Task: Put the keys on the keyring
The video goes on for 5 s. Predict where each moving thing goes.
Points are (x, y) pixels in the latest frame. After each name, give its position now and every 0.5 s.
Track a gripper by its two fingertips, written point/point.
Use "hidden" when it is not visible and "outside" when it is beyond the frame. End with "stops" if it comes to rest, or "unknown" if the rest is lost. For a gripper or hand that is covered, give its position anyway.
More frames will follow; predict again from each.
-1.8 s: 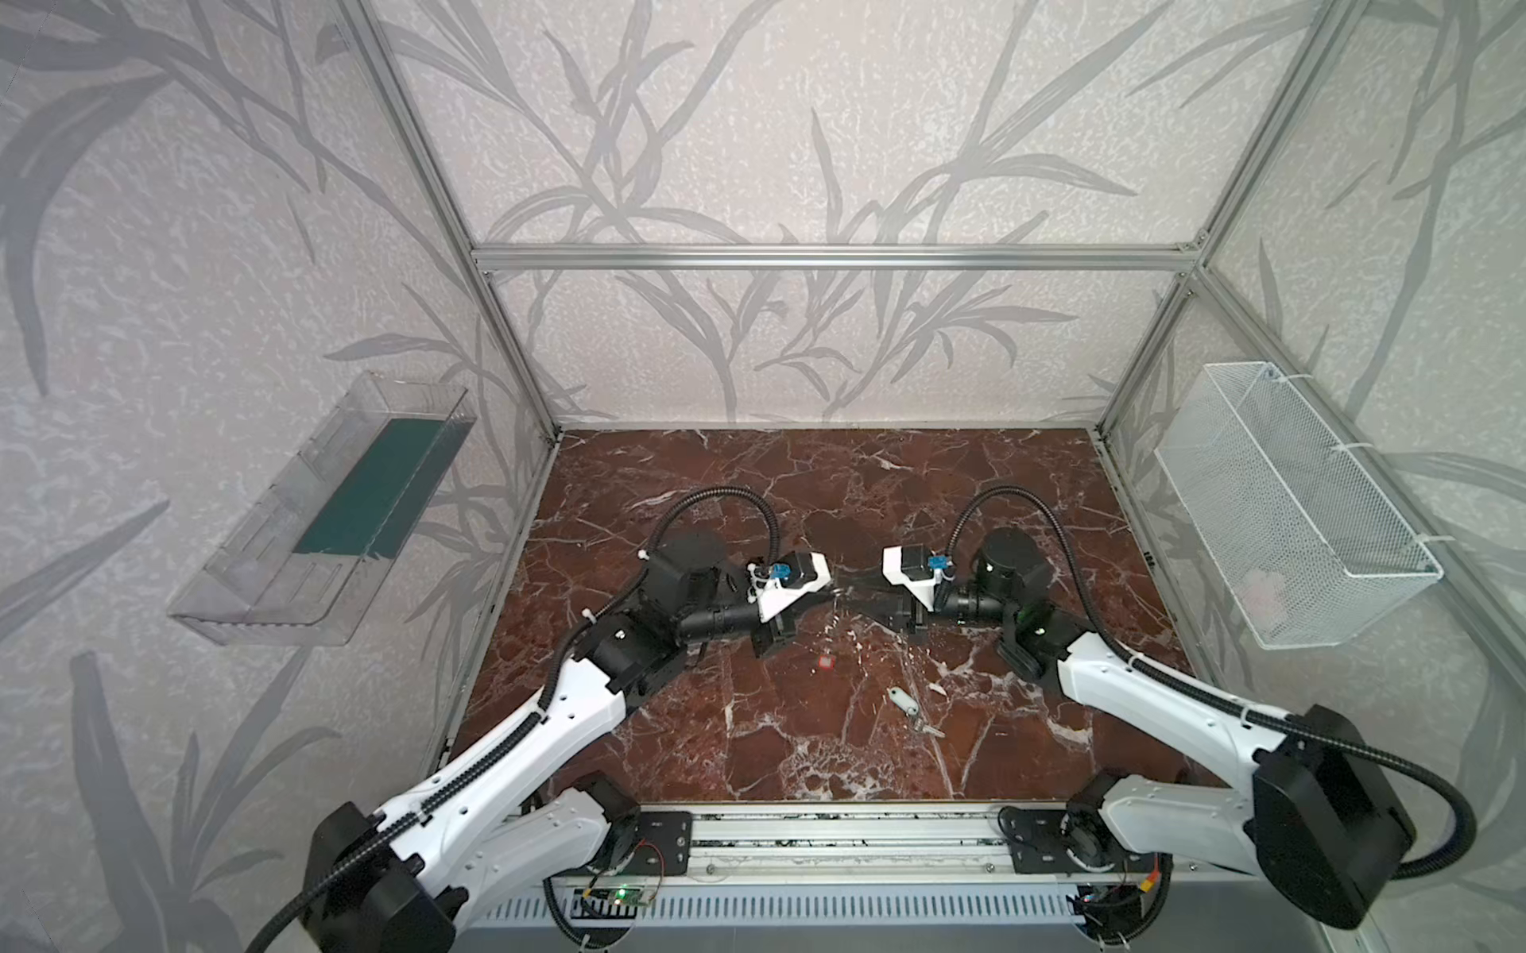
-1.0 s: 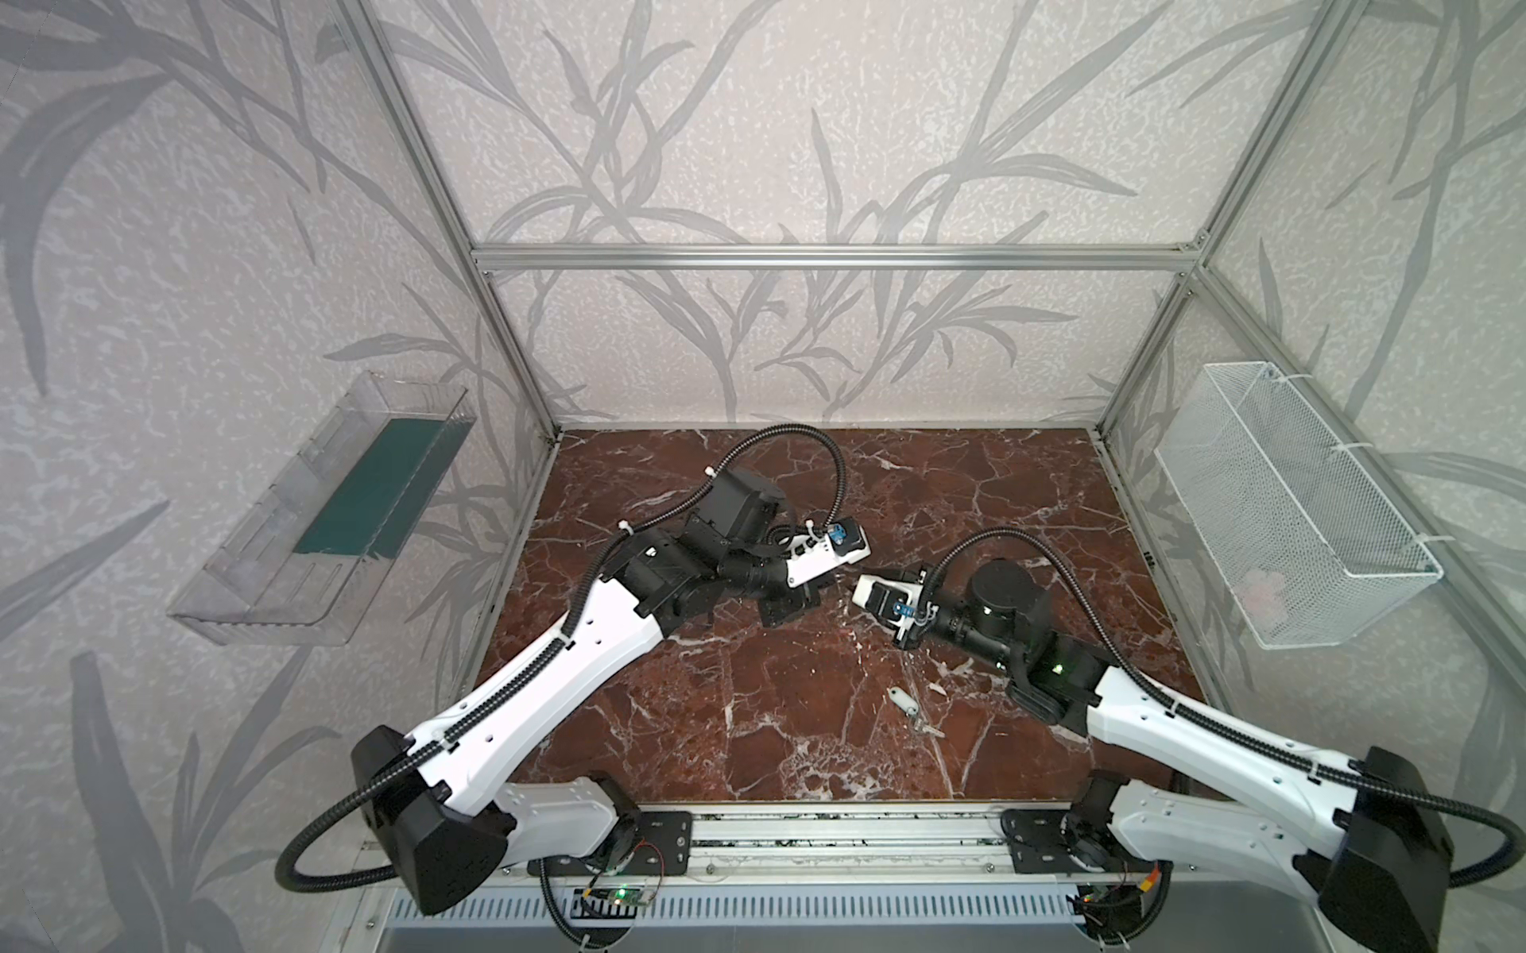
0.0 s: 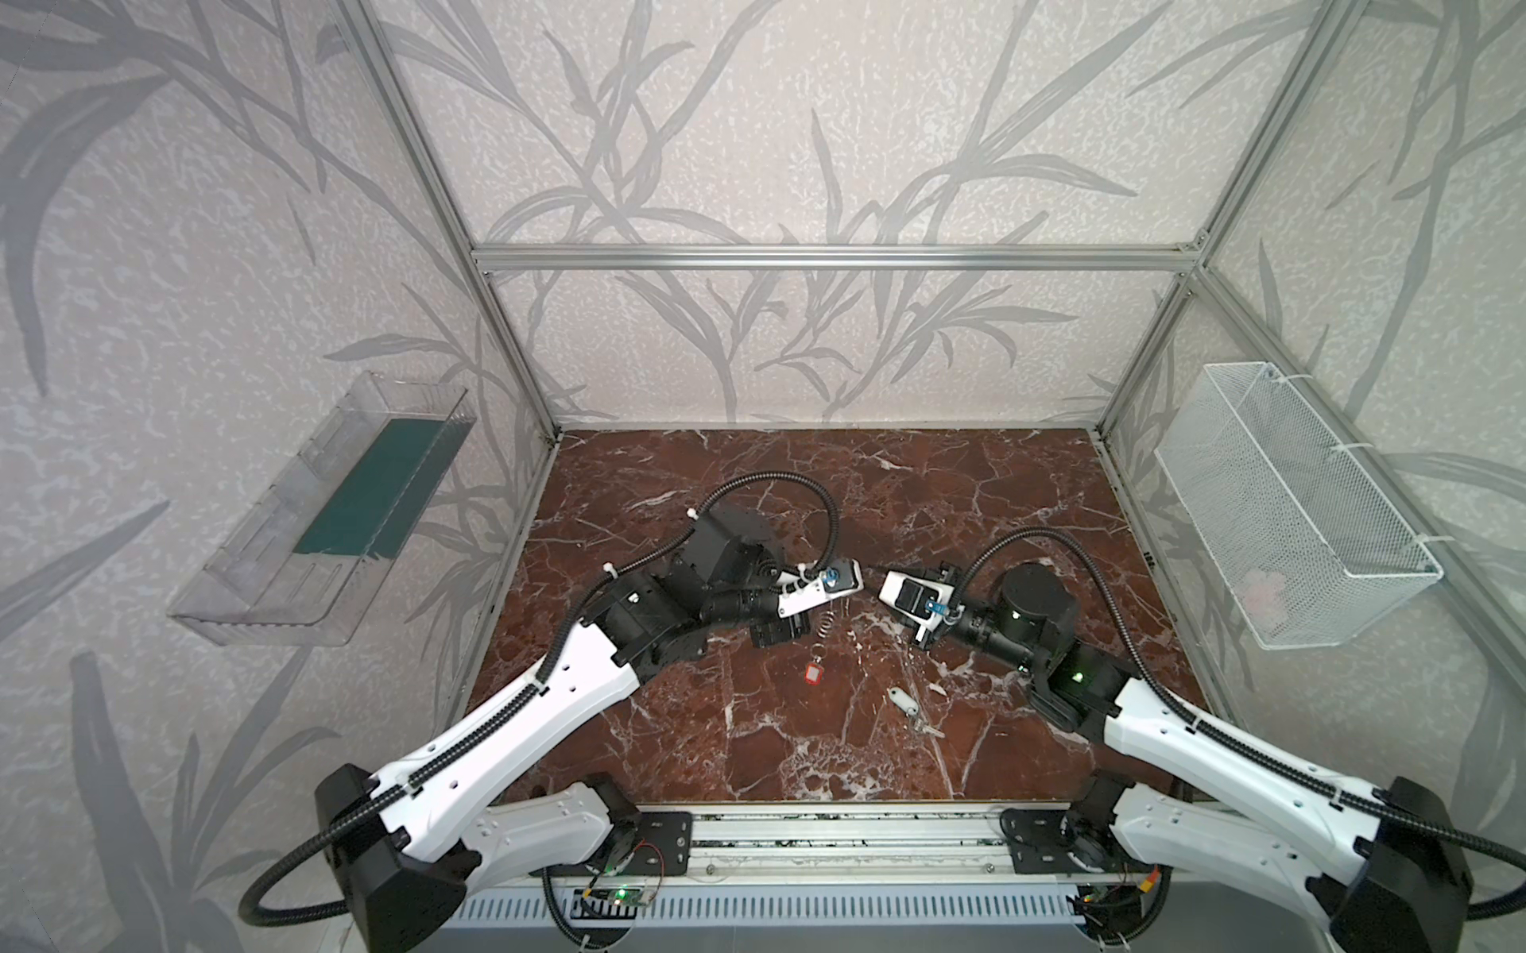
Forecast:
metal keyring with red tag: (823, 634) (834, 625) (830, 630) (833, 630) (847, 619) (853, 610) (851, 613) (851, 610) (855, 616) stops

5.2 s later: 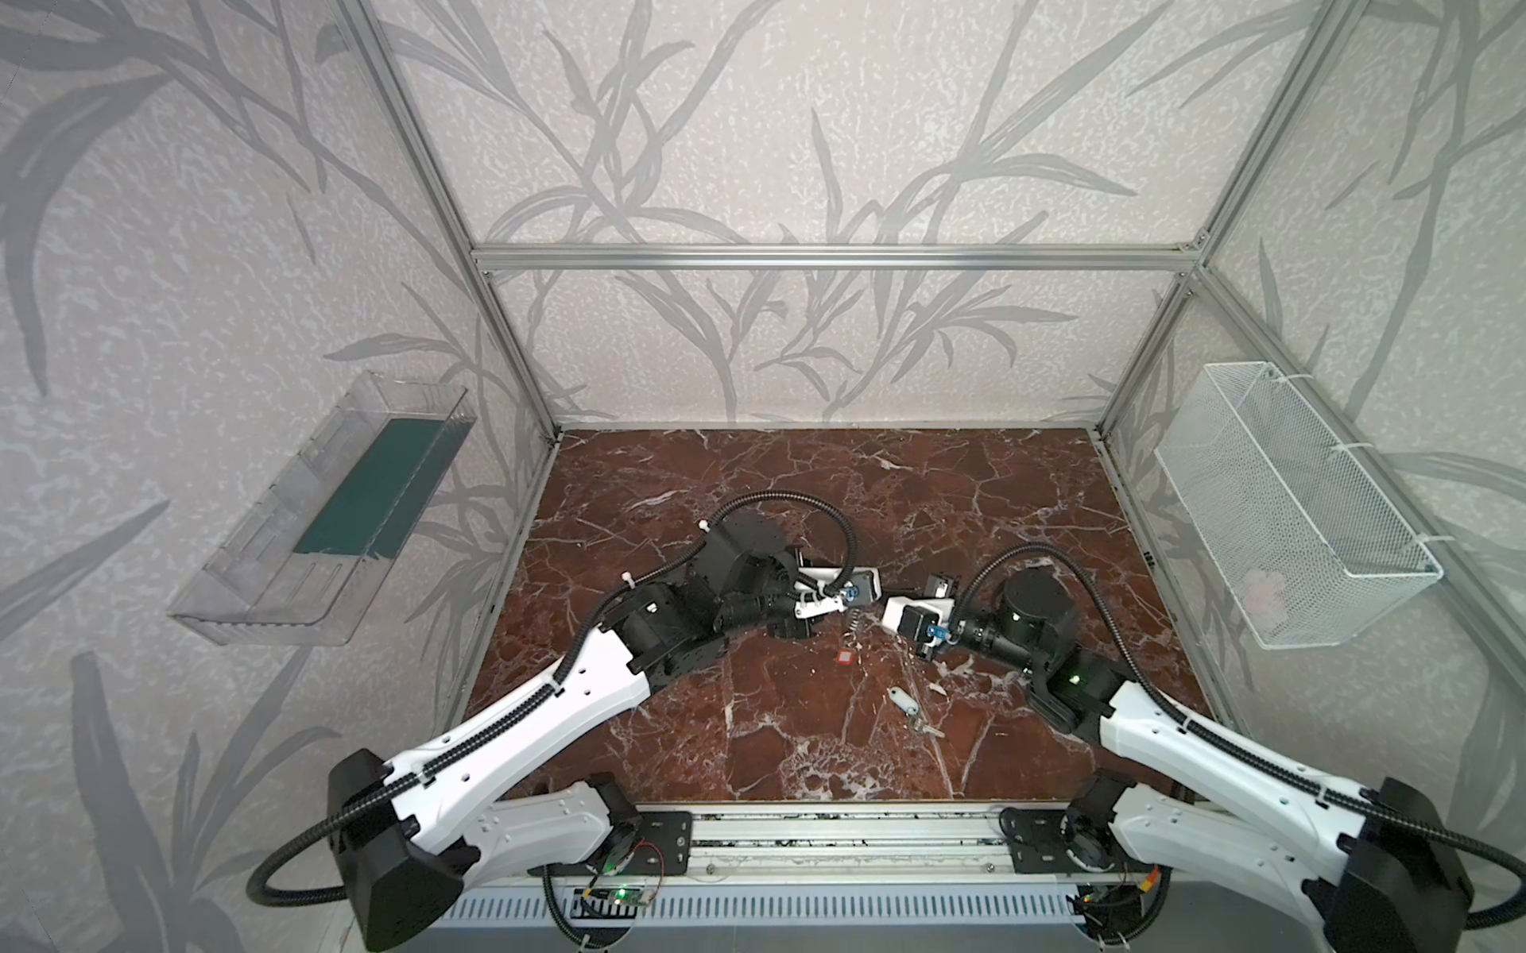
left gripper: (863, 588)/(863, 596) (857, 584)/(857, 591) (851, 579)/(851, 586) (857, 583)/(857, 590) (861, 588)/(861, 595) (866, 593)/(866, 600) (866, 591)/(866, 598) (867, 592)/(867, 599) (868, 591)/(868, 598) (830, 565)/(837, 581) (823, 560)/(832, 577)

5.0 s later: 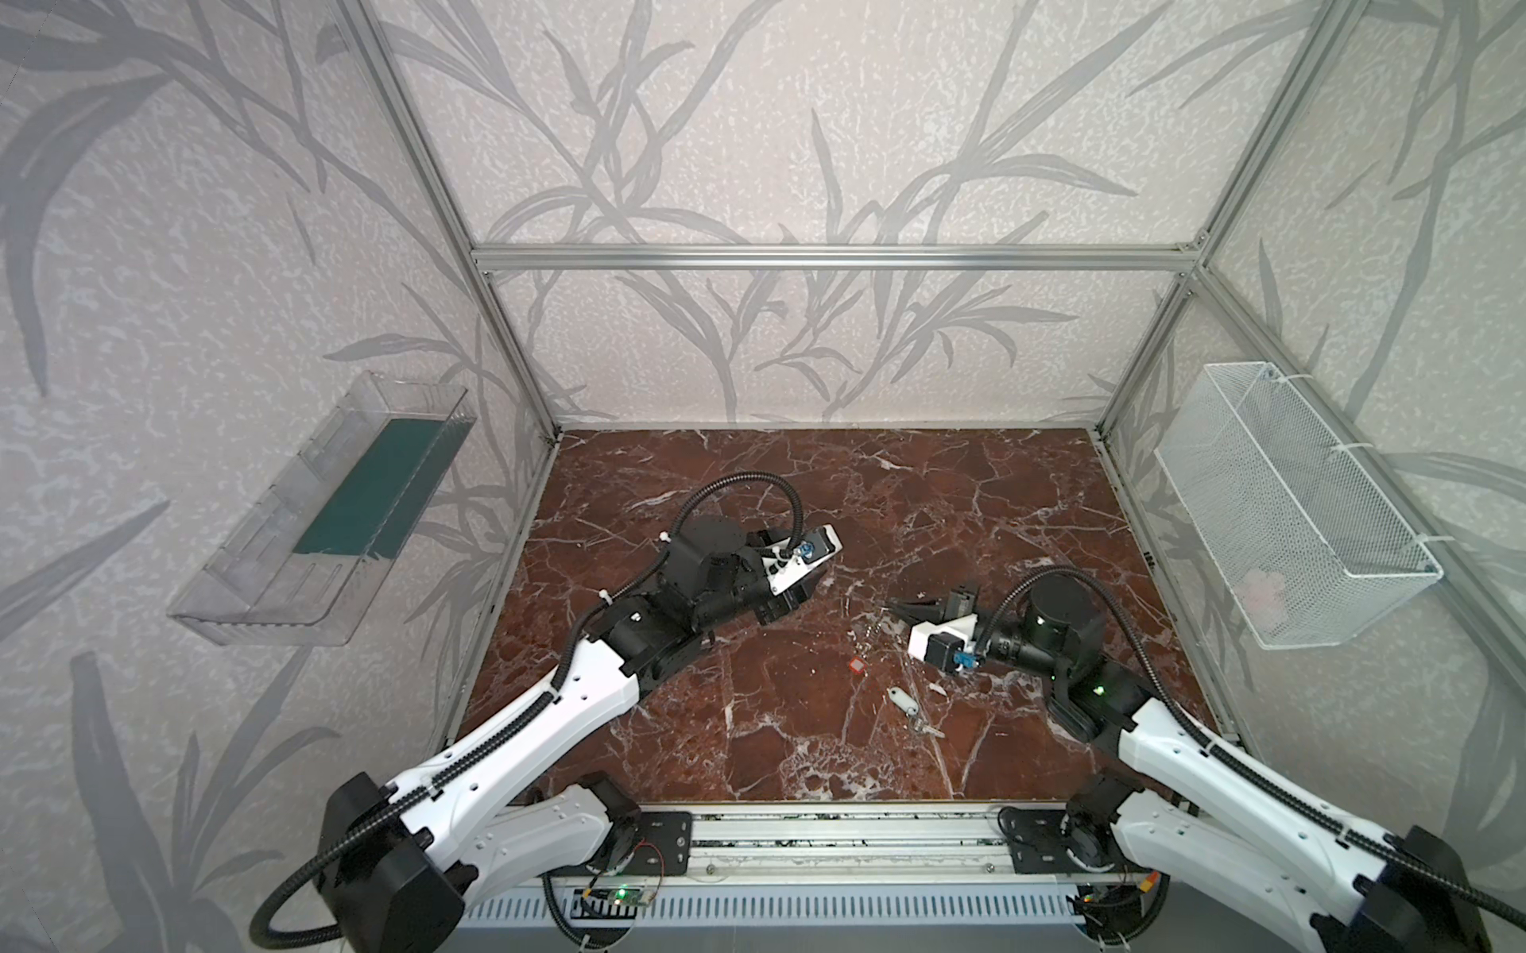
metal keyring with red tag: (868, 634) (892, 623) (915, 613) (937, 604) (959, 595) (967, 600) (969, 608) stops
left gripper: (823, 560)/(832, 577) (838, 584)/(844, 603) (853, 612)/(860, 629) (868, 647)/(883, 653) (884, 682)/(906, 677) (893, 698)/(916, 691) (900, 708)/(920, 701) stops
right gripper: (889, 605)/(887, 612) (910, 593)/(908, 600) (932, 583)/(929, 590) (954, 575)/(950, 580) (976, 566)/(971, 571) (984, 571)/(979, 575) (987, 578)/(982, 583) (984, 582)/(979, 587) stops

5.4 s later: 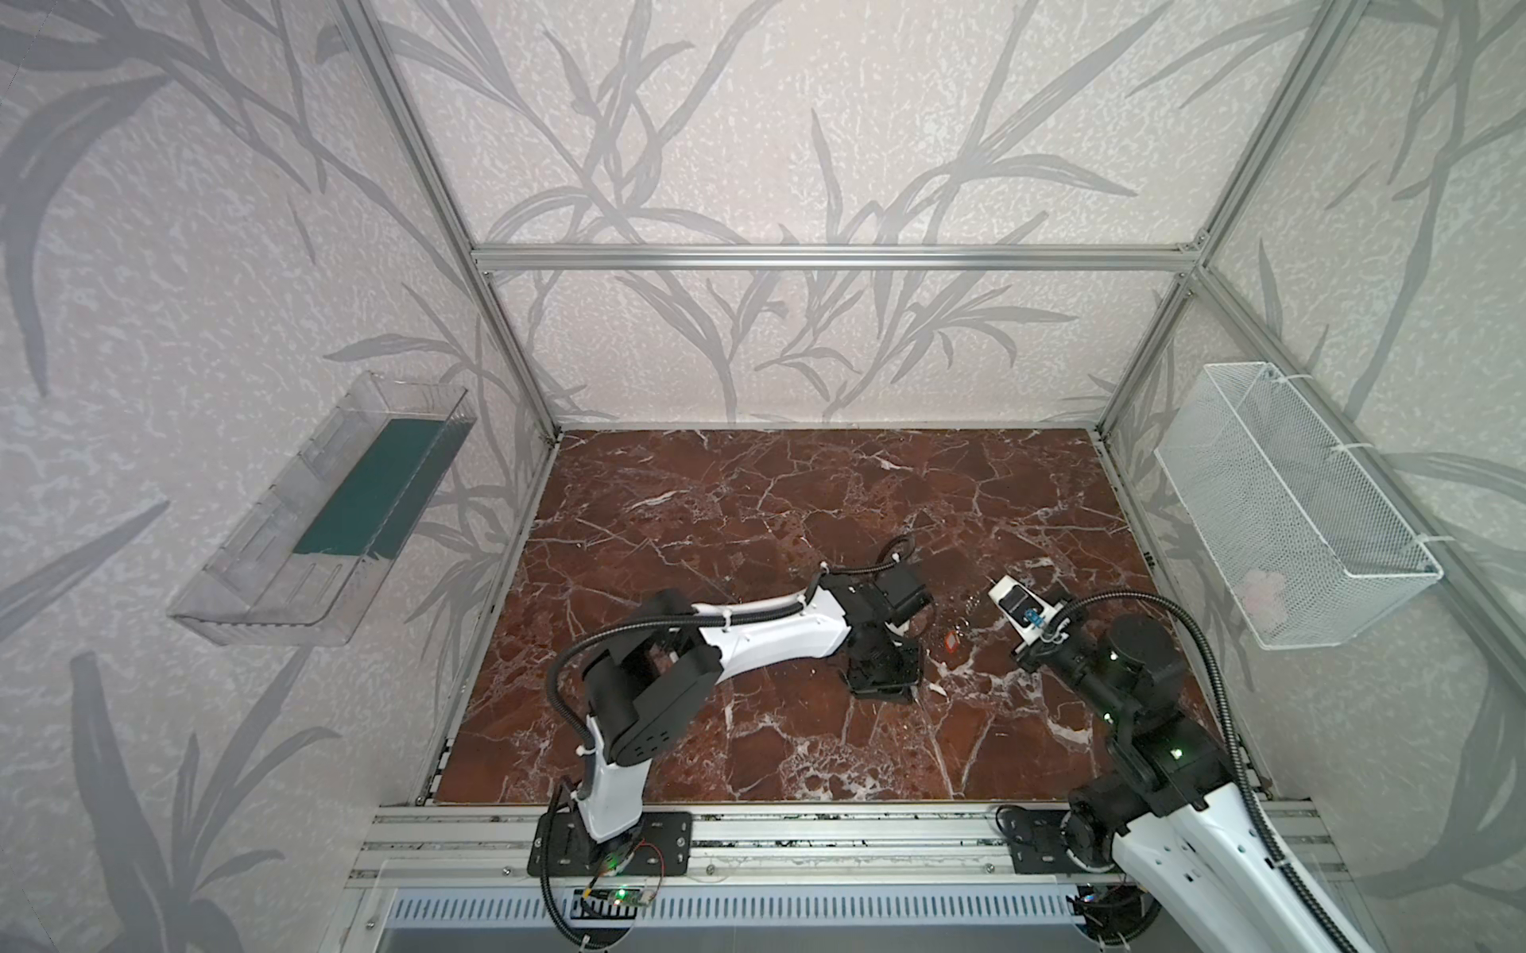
metal keyring with red tag: (961, 617) (936, 626) (913, 630) (903, 634) (894, 631) (889, 624) (888, 617) (886, 613) (883, 609) stops
left gripper: (906, 698)/(913, 696) (870, 639)/(875, 643) (856, 607)/(858, 614) (869, 597)/(870, 604) (881, 592)/(881, 599) (884, 588)/(884, 595) (881, 587)/(881, 594) (880, 583)/(880, 590) stops
right gripper: (978, 588)/(973, 593) (957, 592)/(953, 598) (931, 592)/(929, 599) (913, 594)/(912, 601) (905, 591)/(905, 598) (904, 583)/(904, 591) (904, 577)/(904, 584) (904, 571)/(904, 578) (904, 565)/(904, 572) stops

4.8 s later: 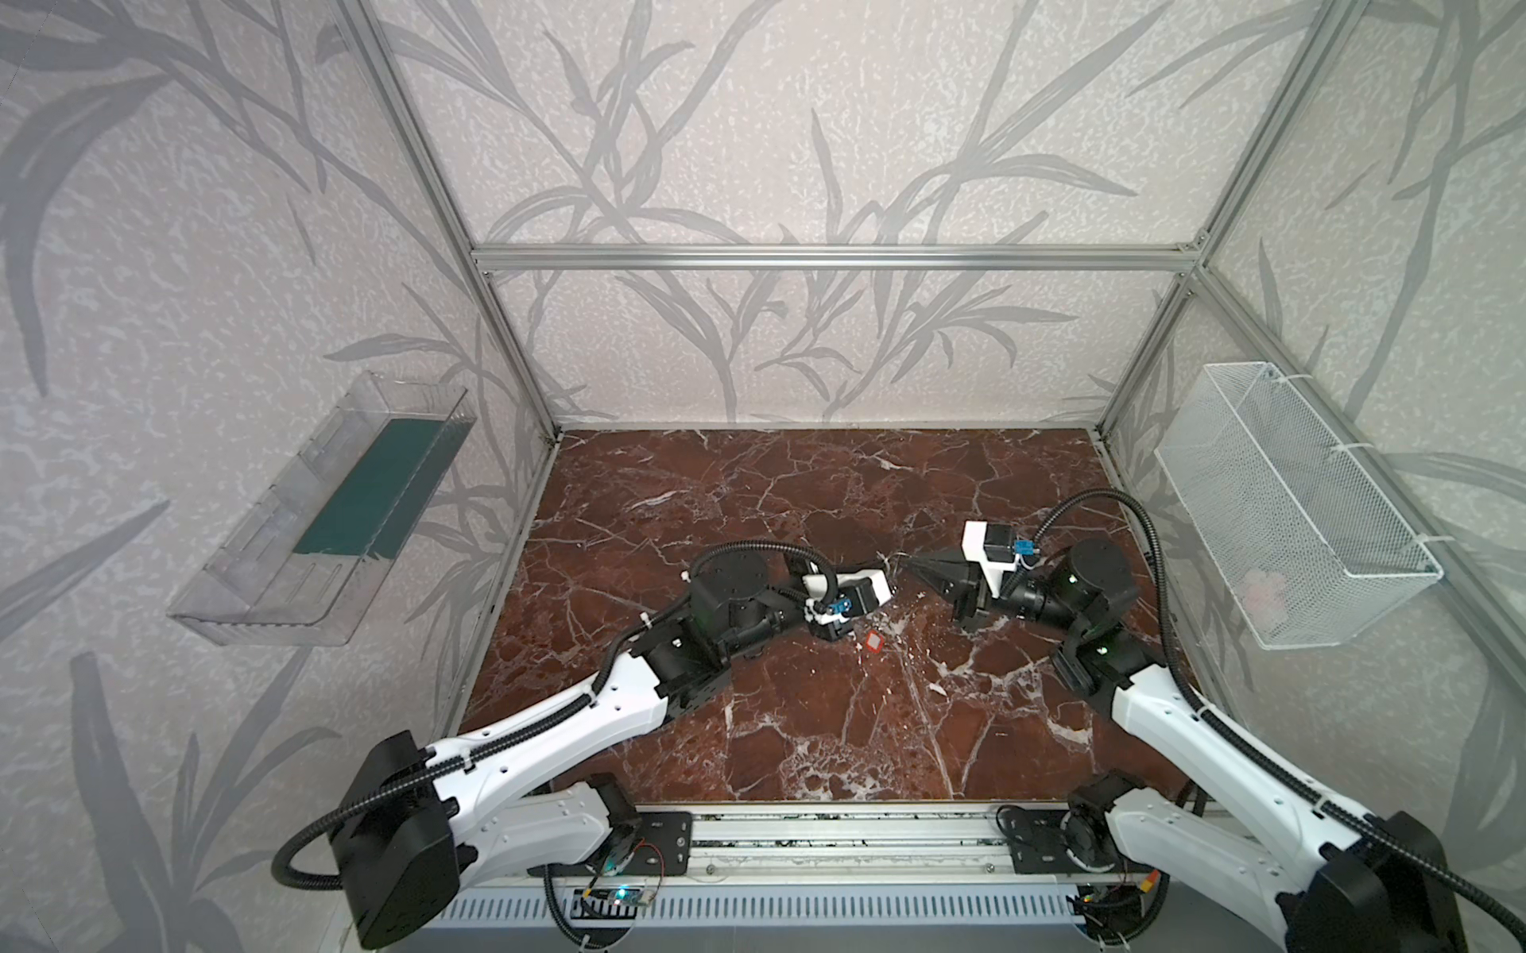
left gripper: (882, 574)/(882, 581) (873, 567)/(875, 574) (892, 574)/(892, 581) (893, 567)/(893, 574) (894, 559)/(894, 566) (887, 554)/(887, 561) (877, 550)/(879, 557) (868, 546)/(870, 553) (875, 553)/(876, 560) stops

